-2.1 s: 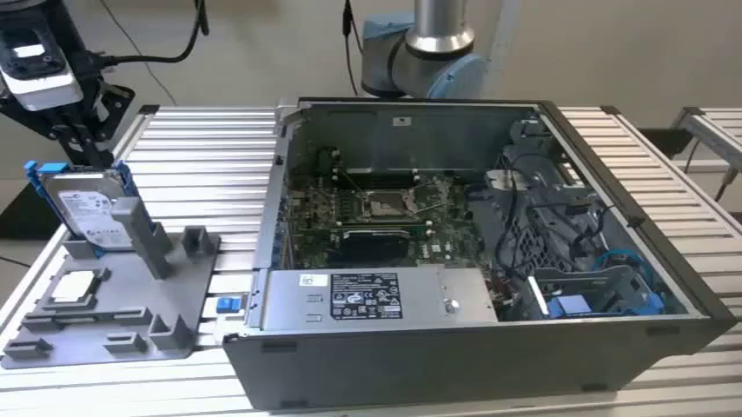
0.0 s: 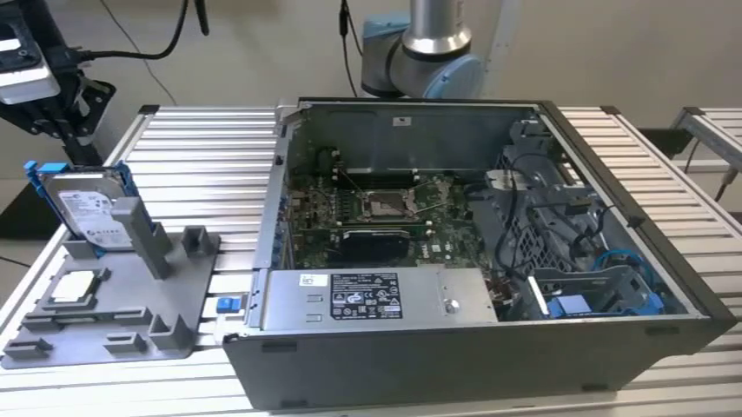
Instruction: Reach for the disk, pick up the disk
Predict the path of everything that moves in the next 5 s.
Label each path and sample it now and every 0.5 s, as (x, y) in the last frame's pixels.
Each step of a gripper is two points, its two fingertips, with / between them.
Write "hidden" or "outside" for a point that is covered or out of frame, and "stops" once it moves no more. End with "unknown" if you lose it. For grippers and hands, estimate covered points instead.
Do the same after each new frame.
gripper: (85, 158)/(85, 158) (68, 155)/(68, 155) (55, 156)/(55, 156) (45, 156)/(45, 156) stops

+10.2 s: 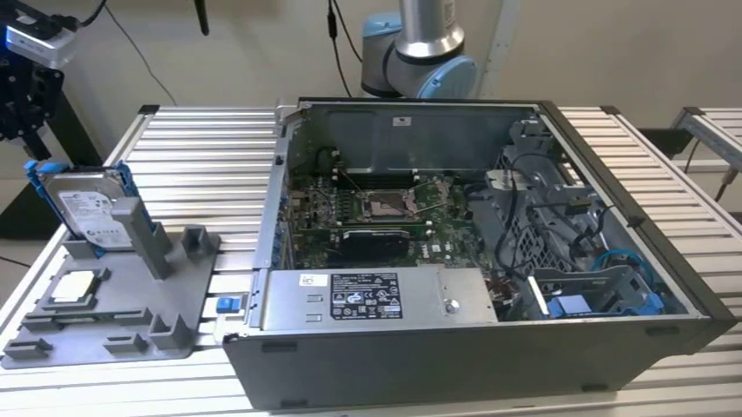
gripper: (40, 157)/(40, 157) (40, 157)/(40, 157) (40, 157)/(40, 157) (40, 157)/(40, 157) (40, 157)/(40, 157) (39, 157)/(39, 157) (39, 158)/(39, 158) (40, 159)/(40, 159) (43, 161)/(43, 161) (46, 161)/(46, 161) (60, 131)/(18, 175)

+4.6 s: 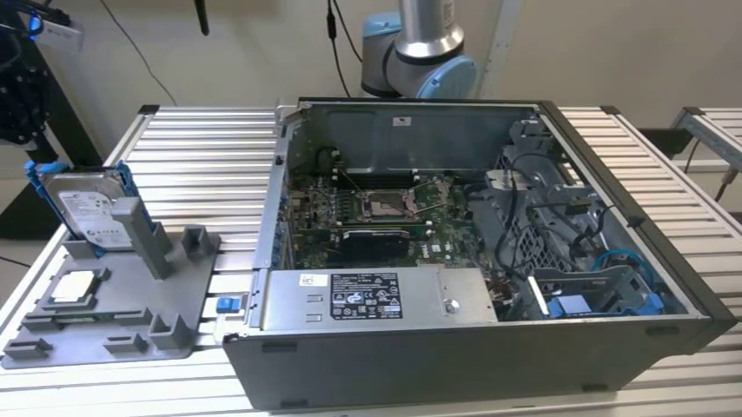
gripper: (46, 161)/(46, 161) (60, 131)/(18, 175) (59, 135)/(19, 178) (62, 141)/(26, 184) (65, 146)/(31, 190) (68, 152)/(36, 196) (72, 157)/(40, 201) (75, 163)/(45, 207) (79, 168)/(49, 212) (82, 173)/(53, 217) (85, 178)/(57, 222)

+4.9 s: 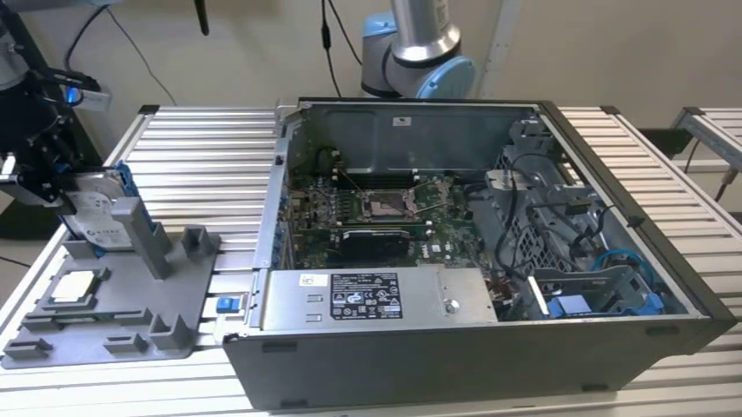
gripper: (85, 177)/(56, 221) (87, 179)/(59, 223) (87, 179)/(60, 223) (88, 180)/(60, 224) (80, 207)/(80, 207) stops

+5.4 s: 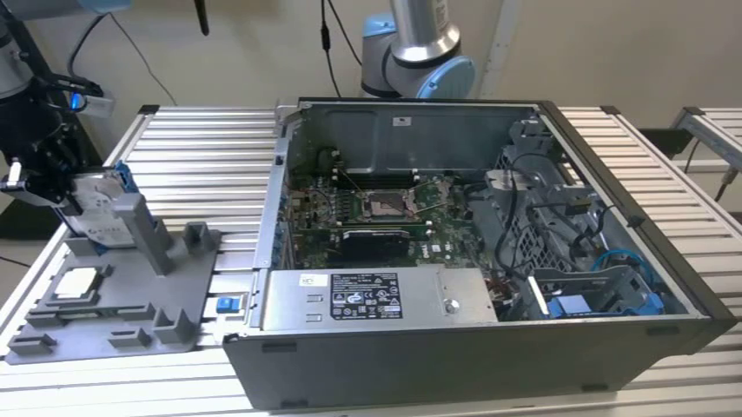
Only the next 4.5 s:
hard disk in blue caddy: (96, 207) (96, 207) (96, 207) (97, 206) (97, 205) (96, 203) (95, 202) (93, 199) (91, 195) (89, 191)
gripper: (79, 208)/(79, 208) (80, 207)/(80, 207) (80, 208)/(80, 208) (81, 206)/(81, 206) (81, 206)/(81, 206) (80, 206)/(80, 206) (78, 203)/(78, 203) (75, 199)/(75, 199) (73, 195)/(73, 195) (70, 191)/(70, 191)

